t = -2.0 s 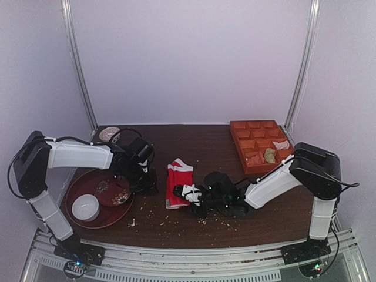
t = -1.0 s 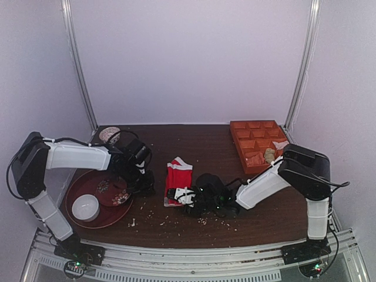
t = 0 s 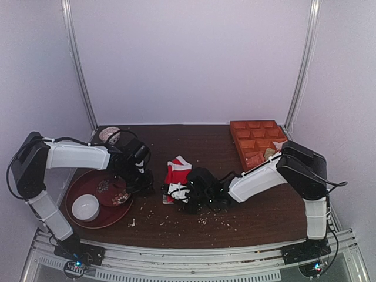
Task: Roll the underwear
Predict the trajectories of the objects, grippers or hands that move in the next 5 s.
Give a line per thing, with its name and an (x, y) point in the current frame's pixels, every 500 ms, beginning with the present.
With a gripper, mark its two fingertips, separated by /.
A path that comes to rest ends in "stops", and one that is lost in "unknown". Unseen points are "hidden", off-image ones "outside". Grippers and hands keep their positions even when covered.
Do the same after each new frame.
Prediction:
red underwear with white trim: (177, 180) (175, 180) (173, 179) (172, 180) (172, 177) (172, 174) (172, 172) stops
left gripper: (149, 195)/(155, 192) (147, 190)/(153, 187) (148, 189)/(154, 186) (148, 190)/(154, 187) (149, 189)/(155, 186) (150, 188)/(156, 185) (151, 191)/(157, 188) (154, 196)/(160, 193) (161, 199)/(167, 195) (166, 194)/(171, 190) (166, 189)/(171, 184)
right gripper: (173, 203)/(176, 200) (170, 200)/(173, 197) (168, 188)/(170, 186) (169, 190)/(170, 187) (170, 185)/(171, 183) (169, 180)/(170, 178) stops

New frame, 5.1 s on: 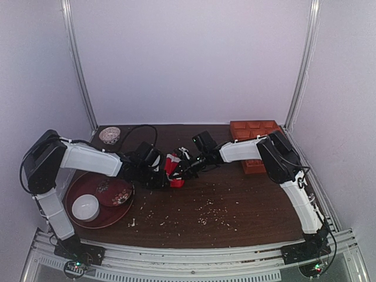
left gripper: (166, 187)/(170, 183) (167, 185)/(171, 181) (168, 182)/(171, 178) (170, 181)/(172, 178) (170, 181)/(173, 178) (170, 181)/(173, 178) (170, 180)/(173, 177) (170, 180)/(173, 177) (170, 180)/(172, 177) stops
right gripper: (169, 178)/(170, 176) (170, 177)/(171, 175) (171, 176)/(173, 173) (173, 176)/(174, 173) (175, 175)/(176, 172) (178, 174)/(179, 171) (179, 176)/(180, 172) (182, 169)/(182, 165) (179, 174)/(179, 170) (174, 177)/(173, 173) (177, 177)/(176, 173)

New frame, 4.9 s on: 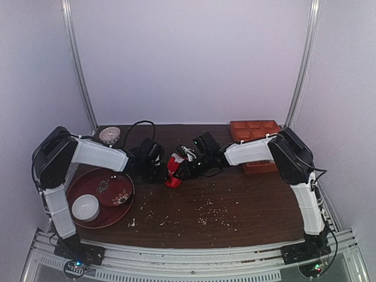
left gripper: (167, 179)/(170, 176) (168, 179)/(170, 176) (170, 179)/(172, 176) (170, 179)/(172, 176) (170, 179)/(172, 176) (170, 180)/(172, 177) (170, 180)/(172, 177) (170, 180)/(172, 177) (170, 179)/(172, 177) (167, 178)/(170, 174) (156, 173)/(166, 167)
right gripper: (175, 178)/(173, 174) (184, 175)/(183, 170) (174, 196)/(179, 190) (170, 193)/(175, 187) (173, 187)/(176, 181) (180, 177)/(177, 168) (179, 178)/(174, 171) (176, 179)/(174, 175) (176, 179)/(174, 175) stops

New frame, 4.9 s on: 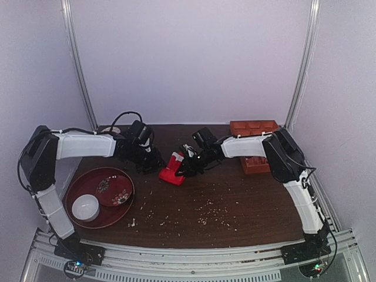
left gripper: (156, 172)/(166, 166) (158, 178)/(166, 172) (162, 180)/(170, 174) (165, 179)/(168, 176) (165, 180)/(168, 177) (165, 181)/(168, 178) (165, 180)/(168, 177) (163, 180)/(168, 176) (162, 180)/(167, 176) stops
right gripper: (175, 176)/(176, 173) (177, 177)/(178, 175) (178, 178)/(179, 176) (179, 178)/(179, 176) (183, 178)/(183, 175) (187, 177)/(187, 172) (181, 190)/(184, 182) (178, 191)/(181, 184) (176, 192)/(180, 185) (176, 190)/(179, 184) (176, 186)/(179, 181)

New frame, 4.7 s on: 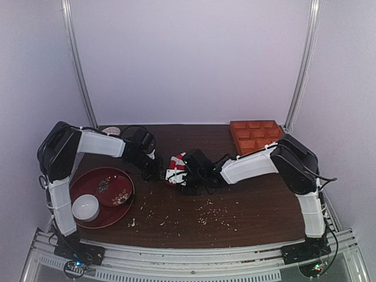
red underwear with white trim: (179, 170) (179, 170) (179, 169) (181, 167) (182, 168) (183, 169) (184, 168) (187, 166) (188, 165) (185, 169) (180, 177)
left gripper: (161, 179)/(167, 175) (160, 177)/(167, 172) (160, 175)/(166, 170) (155, 171)/(164, 166) (155, 172)/(163, 167) (154, 174)/(162, 169) (153, 175)/(161, 170) (153, 174)/(161, 169) (156, 173)/(164, 168) (157, 176)/(165, 170) (155, 181)/(164, 176)
right gripper: (176, 189)/(179, 183) (177, 184)/(180, 179) (178, 180)/(180, 176) (179, 175)/(181, 172) (179, 175)/(180, 172) (179, 175)/(180, 172) (180, 173)/(180, 171) (183, 169)/(184, 167) (185, 167)/(186, 165) (183, 172)/(183, 169) (177, 179)/(178, 177)

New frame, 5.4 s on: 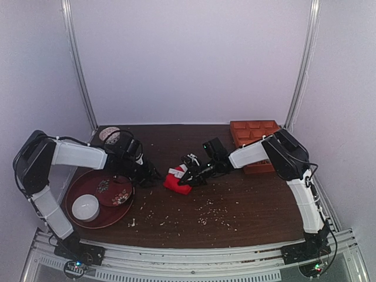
left gripper: (153, 185)/(162, 179) (161, 188)/(171, 179) (163, 189)/(173, 179) (164, 188)/(173, 178) (165, 189)/(175, 178) (166, 188)/(175, 178) (168, 187)/(175, 180) (170, 186)/(174, 182) stops
right gripper: (178, 184)/(179, 182) (179, 186)/(179, 183) (179, 186)/(179, 183) (179, 186)/(179, 183) (179, 186)/(179, 183) (179, 186)/(179, 184) (179, 187)/(179, 184) (179, 188)/(179, 185) (183, 191)/(184, 187) stops

